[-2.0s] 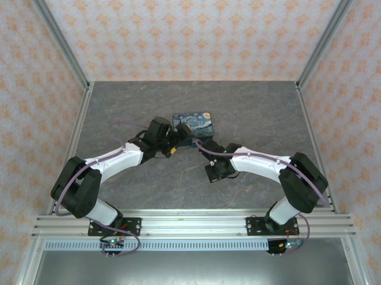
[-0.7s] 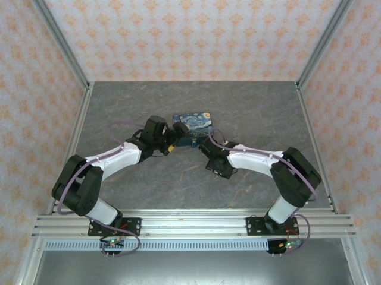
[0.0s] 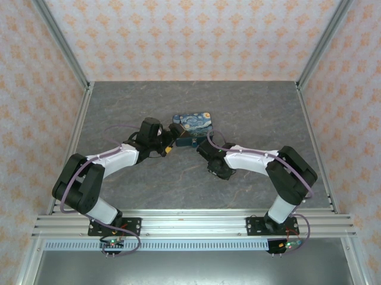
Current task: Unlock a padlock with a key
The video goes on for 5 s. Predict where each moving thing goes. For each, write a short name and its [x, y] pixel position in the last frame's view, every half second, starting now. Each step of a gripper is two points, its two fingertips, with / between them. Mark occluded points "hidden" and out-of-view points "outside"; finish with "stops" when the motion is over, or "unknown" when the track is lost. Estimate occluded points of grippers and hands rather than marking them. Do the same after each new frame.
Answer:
robot's right gripper: [213, 173]/[219, 175] [215, 174]/[215, 174] [213, 164]/[213, 164] [212, 151]/[212, 151] [214, 164]/[214, 164] [215, 174]/[215, 174] [209, 172]/[217, 174] [206, 177]/[217, 176] [207, 182]/[217, 179] [209, 182]/[215, 180] [209, 182]/[214, 180]

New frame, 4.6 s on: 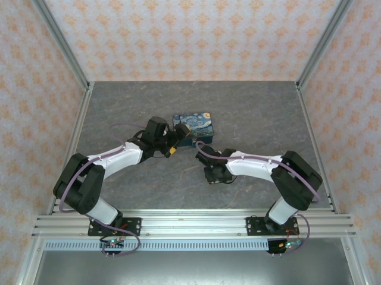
small metal key: hidden hidden hidden hidden [216, 167] [216, 168] [215, 168] [215, 167] [215, 167] [214, 163] [213, 159]
robot's left gripper: [180, 147]/[191, 133] [180, 147]/[191, 133] [180, 147]/[191, 133] [180, 147]/[191, 133] [180, 147]/[191, 133] [181, 145]/[192, 132] [184, 147]/[195, 133] [185, 148]/[195, 135] [183, 151]/[194, 138] [185, 154]/[196, 140] [194, 156]/[204, 142]
robot's right gripper: [210, 182]/[214, 180] [208, 181]/[215, 179] [209, 170]/[219, 170] [208, 169]/[215, 169] [209, 164]/[218, 167] [212, 165]/[220, 169] [212, 166]/[219, 169] [214, 168]/[216, 169] [214, 168]/[214, 168] [212, 166]/[212, 166] [213, 158]/[213, 158]

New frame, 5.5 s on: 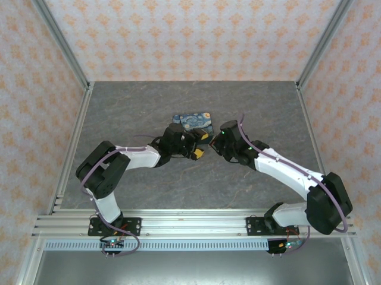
small metal key: [210, 146] [208, 143] [210, 142] [211, 142] [211, 142] [211, 142] [210, 139] [205, 126] [205, 119] stops
robot's left gripper: [206, 151]/[210, 137] [214, 144]/[215, 133] [213, 143]/[214, 134] [212, 143]/[214, 136] [212, 143]/[213, 139] [212, 142]/[212, 142] [211, 142]/[211, 142] [207, 124]/[207, 124] [206, 117]/[206, 117] stops
robot's right gripper: [210, 145]/[210, 145] [207, 142]/[207, 142] [210, 143]/[210, 143] [211, 144]/[211, 144] [212, 143]/[212, 143] [212, 143]/[212, 143] [217, 138]/[222, 144] [213, 131]/[216, 141] [202, 124]/[203, 134] [202, 123]/[202, 128] [202, 124]/[202, 124]

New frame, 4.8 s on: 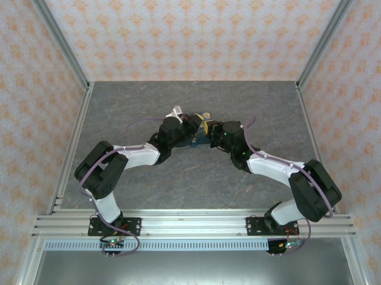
small metal key: [204, 119] [202, 116] [205, 120] [206, 122] [208, 123] [208, 124] [209, 124] [206, 121] [202, 115] [203, 112] [202, 111]
robot's left gripper: [206, 118]/[206, 118] [200, 123]/[204, 114] [204, 124]/[205, 119] [206, 126]/[207, 122] [207, 126]/[209, 120] [210, 125]/[210, 122] [210, 123]/[210, 123] [204, 124]/[204, 124] [203, 116]/[203, 116] [205, 114]/[205, 114] [205, 112]/[205, 112]
robot's right gripper: [203, 124]/[203, 125] [206, 125]/[206, 125] [207, 124]/[207, 124] [207, 124]/[207, 124] [207, 127]/[207, 127] [207, 127]/[207, 127] [207, 127]/[207, 127] [224, 127]/[228, 133] [216, 120]/[220, 124] [208, 111]/[211, 115] [200, 112]/[202, 115]

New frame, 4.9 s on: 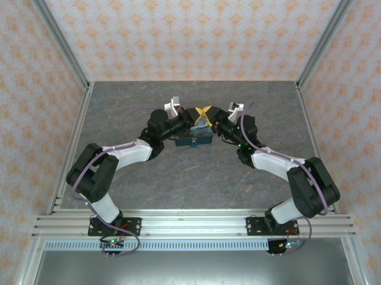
robot's right gripper: [201, 112]/[203, 115] [201, 114]/[202, 116] [200, 117]/[201, 118] [201, 118]/[201, 119] [201, 117]/[202, 119] [203, 115]/[205, 117] [205, 112]/[207, 115] [200, 117]/[202, 118] [201, 118]/[201, 118] [200, 119]/[201, 120] [198, 122]/[199, 122]

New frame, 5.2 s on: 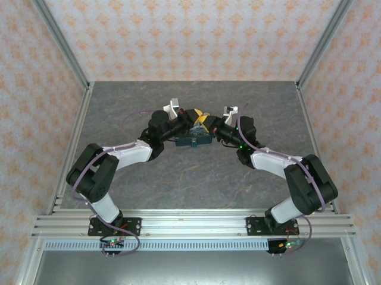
robot's left gripper: [204, 114]/[204, 114] [204, 114]/[204, 114] [204, 114]/[204, 114] [204, 114]/[204, 114] [204, 114]/[204, 114] [204, 116]/[204, 116] [205, 115]/[205, 115] [205, 117]/[205, 117] [205, 117]/[205, 117] [205, 118]/[205, 118] [191, 125]/[199, 117]
robot's right gripper: [198, 122]/[199, 122] [200, 121]/[201, 122] [200, 120]/[202, 121] [202, 119]/[202, 120] [202, 120]/[203, 121] [201, 118]/[202, 120] [200, 121]/[201, 122] [202, 123]/[202, 124] [202, 124]/[203, 124] [203, 125]/[203, 125] [205, 126]/[205, 126]

